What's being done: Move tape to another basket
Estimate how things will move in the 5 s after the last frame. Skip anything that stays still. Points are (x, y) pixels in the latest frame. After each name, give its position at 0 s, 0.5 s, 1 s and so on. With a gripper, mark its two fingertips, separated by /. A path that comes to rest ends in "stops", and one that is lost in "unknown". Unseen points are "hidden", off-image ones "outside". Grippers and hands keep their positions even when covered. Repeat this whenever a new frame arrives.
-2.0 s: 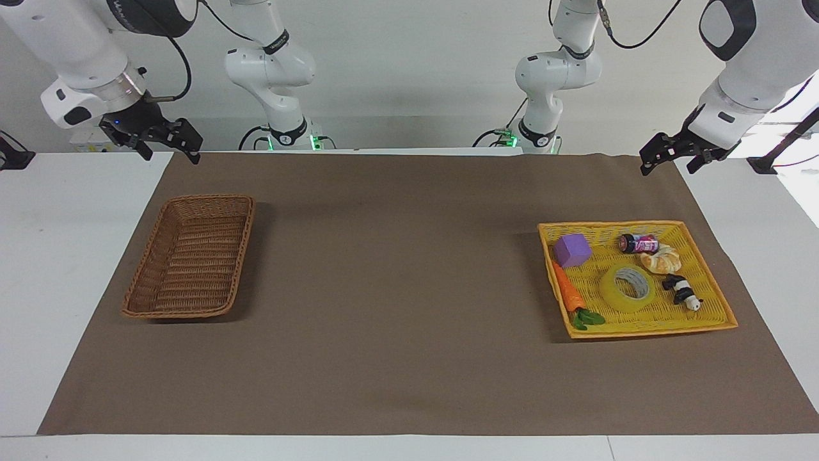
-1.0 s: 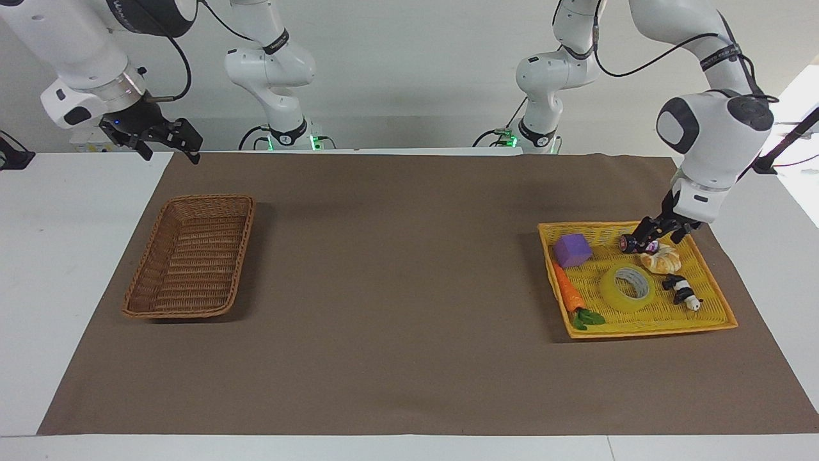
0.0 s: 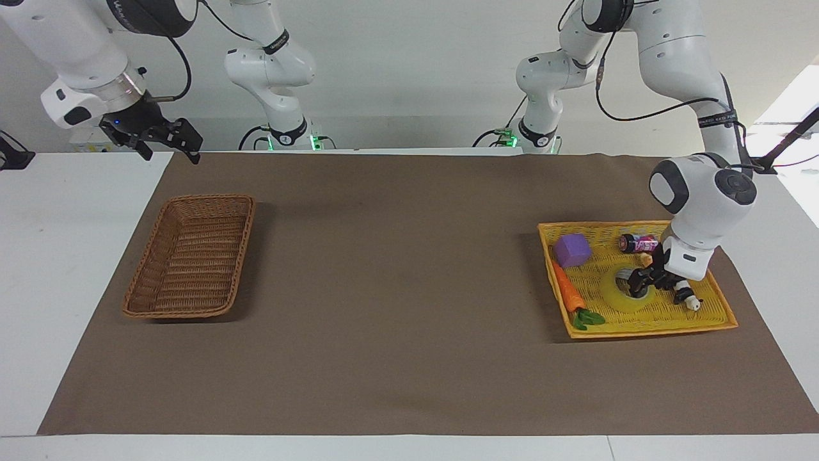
yellow tape roll: (627, 287) (627, 287) (628, 285) (614, 274) (542, 250) (463, 230) (431, 223) stops
robot's left gripper: (635, 293)/(656, 286) (629, 290)/(648, 284) (632, 286)/(640, 284) (634, 279)/(642, 277) (519, 250)/(527, 249) (455, 234)/(463, 233) (444, 229)/(452, 228) stops
robot's right gripper: (151, 157)/(195, 160) (151, 157)/(195, 160) (151, 157)/(195, 160) (151, 157)/(195, 160) (151, 157)/(195, 160) (152, 155)/(196, 159) (217, 180)/(253, 165) (328, 235)/(344, 218) (390, 243)/(403, 232) (404, 236)/(416, 225) (414, 232)/(428, 221)

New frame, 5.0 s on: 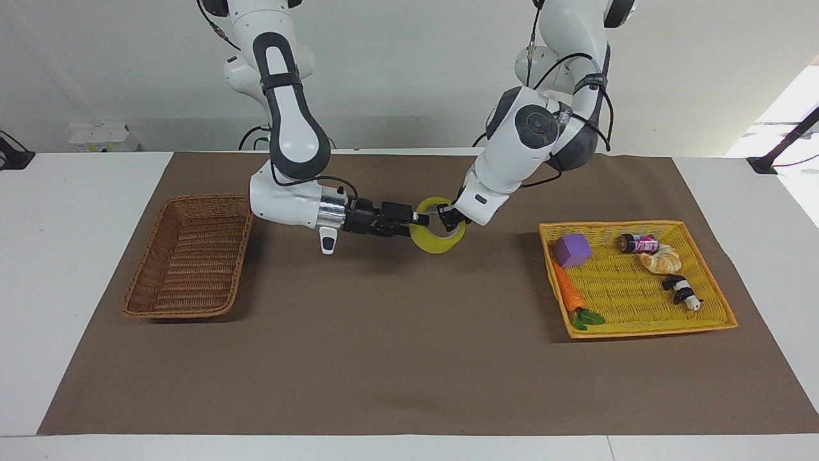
yellow tape roll: (436, 225) (436, 225) (436, 225) (436, 224) (431, 226) (315, 235) (215, 234) (198, 239) (207, 245) (205, 248) (204, 252)
robot's left gripper: (448, 229)/(456, 228) (448, 229)/(456, 228) (448, 228)/(457, 227) (448, 228)/(457, 227) (477, 208)/(507, 202) (619, 215)/(645, 202) (677, 216)/(697, 198) (680, 211)/(706, 192) (654, 189)/(687, 172) stops
robot's right gripper: (414, 232)/(427, 221) (416, 232)/(428, 222) (422, 230)/(430, 223) (422, 230)/(430, 223) (418, 231)/(426, 225) (309, 248)/(315, 240) (180, 227)/(184, 219) (188, 242)/(192, 234) (195, 247)/(200, 239) (188, 251)/(201, 235) (149, 252)/(181, 232)

